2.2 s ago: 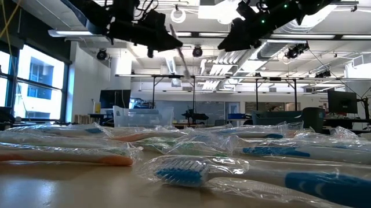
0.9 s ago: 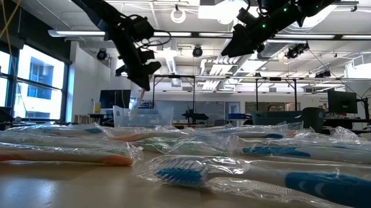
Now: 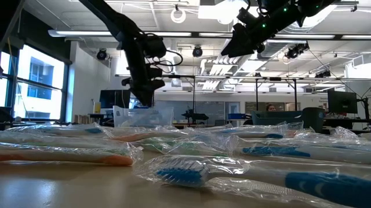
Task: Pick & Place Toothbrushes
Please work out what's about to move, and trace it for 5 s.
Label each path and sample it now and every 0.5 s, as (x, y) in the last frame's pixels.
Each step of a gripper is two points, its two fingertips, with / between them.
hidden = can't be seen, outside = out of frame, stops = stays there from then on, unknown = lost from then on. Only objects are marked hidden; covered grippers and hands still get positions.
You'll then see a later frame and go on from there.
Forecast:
robot's left gripper: (144, 104)/(149, 106) (145, 104)/(150, 106) (149, 89)/(149, 89) (139, 75)/(139, 75) (122, 56)/(122, 56) (102, 32)/(102, 32) (100, 31)/(100, 31) (100, 28)/(100, 28) (101, 22)/(101, 22) stops
robot's right gripper: (222, 55)/(229, 57) (222, 55)/(229, 57) (224, 59)/(230, 61) (226, 61)/(231, 62) (227, 62)/(232, 64) (225, 59)/(230, 61) (221, 54)/(226, 56) (211, 57)/(217, 58) (208, 52)/(214, 55) (210, 55)/(216, 58) (214, 65)/(221, 68)

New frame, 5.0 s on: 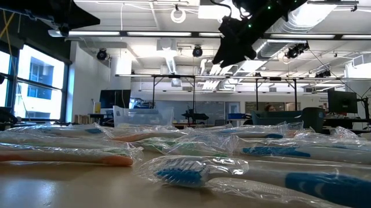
wrapped orange and white toothbrush: hidden hidden hidden hidden hidden hidden (256, 121) (239, 90) (227, 69) (216, 48) (199, 42)
robot's left gripper: (101, 23)/(101, 23) (101, 23)/(101, 23) (101, 26)/(101, 26) (100, 30)/(100, 30) (100, 30)/(100, 30) (100, 30)/(100, 30) (100, 30)/(100, 30) (100, 28)/(100, 28) (99, 30)/(99, 30) (100, 38)/(100, 38) (108, 42)/(111, 40)
robot's right gripper: (214, 65)/(221, 68) (228, 80)/(236, 84) (251, 109)/(260, 111) (259, 118)/(267, 119) (269, 130)/(277, 131) (261, 131)/(264, 132) (258, 117)/(258, 117) (237, 86)/(237, 86) (219, 65)/(219, 65) (218, 52)/(218, 52) (214, 45)/(214, 45)

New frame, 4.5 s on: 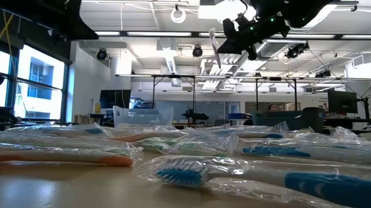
wrapped orange and white toothbrush: (216, 48) (199, 42) (183, 36) (174, 32) (171, 36) (167, 47) stops
robot's left gripper: (100, 38)/(100, 38) (108, 42)/(111, 40) (120, 35)/(122, 33) (134, 39)/(134, 39) (146, 40)/(147, 35) (153, 37)/(153, 33) (162, 38)/(162, 34) (163, 38)/(164, 33) (164, 39)/(165, 35) (164, 39)/(164, 37) (164, 38)/(164, 38)
robot's right gripper: (218, 52)/(218, 52) (214, 45)/(214, 45) (186, 41)/(186, 41) (177, 35)/(177, 35) (175, 39)/(175, 39) (171, 49)/(171, 49) (170, 48)/(170, 48) (170, 49)/(170, 49) (169, 48)/(169, 48) stops

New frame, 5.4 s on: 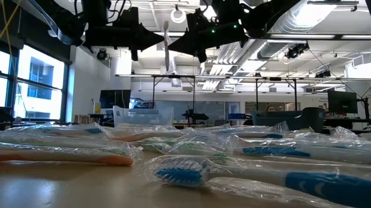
wrapped orange and white toothbrush: (166, 46) (166, 47) (154, 67) (143, 82) (141, 95) (137, 105) (140, 119) (141, 122) stops
robot's left gripper: (164, 38)/(164, 38) (163, 39)/(163, 39) (152, 57)/(152, 57) (145, 69)/(145, 69) (145, 90)/(145, 90) (138, 98)/(138, 98) (143, 99)/(144, 98) (146, 96)/(148, 95) (150, 85)/(150, 84) (142, 75)/(142, 75) (133, 62)/(133, 62)
robot's right gripper: (169, 46)/(169, 47) (170, 46)/(173, 51) (193, 38)/(196, 44) (208, 37)/(211, 43) (221, 31)/(224, 36) (229, 28)/(232, 33) stops

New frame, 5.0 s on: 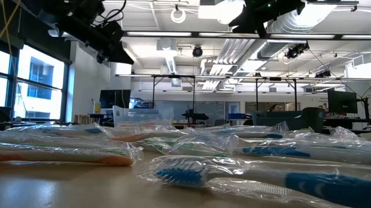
wrapped orange and white toothbrush: hidden hidden hidden hidden hidden hidden hidden hidden hidden (123, 116) (134, 86)
robot's left gripper: (133, 62)/(133, 62) (131, 62)/(132, 62) (123, 73)/(123, 73) (125, 77)/(125, 76) (118, 94)/(117, 93) (108, 115)/(106, 114) (103, 127)/(101, 126) (103, 133)/(101, 133) (96, 133)/(96, 133) (105, 117)/(105, 117) (119, 89)/(118, 88)

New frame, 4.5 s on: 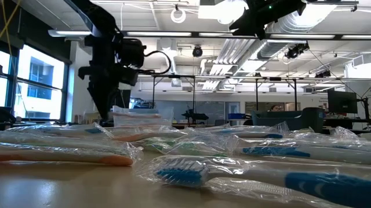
wrapped orange and white toothbrush: (123, 116) (134, 86) (145, 63) (144, 62) (144, 67) (146, 74) (149, 82) (150, 87) (152, 92) (149, 94) (147, 96)
robot's left gripper: (105, 117)/(105, 117) (119, 89)/(118, 88) (129, 66)/(129, 66) (128, 66)/(128, 66) (132, 69)/(132, 69) (136, 72)/(136, 72) (139, 86)/(139, 86) (140, 91)/(140, 91) (142, 96)/(142, 96) (137, 98)/(137, 98) (138, 98)/(138, 98)

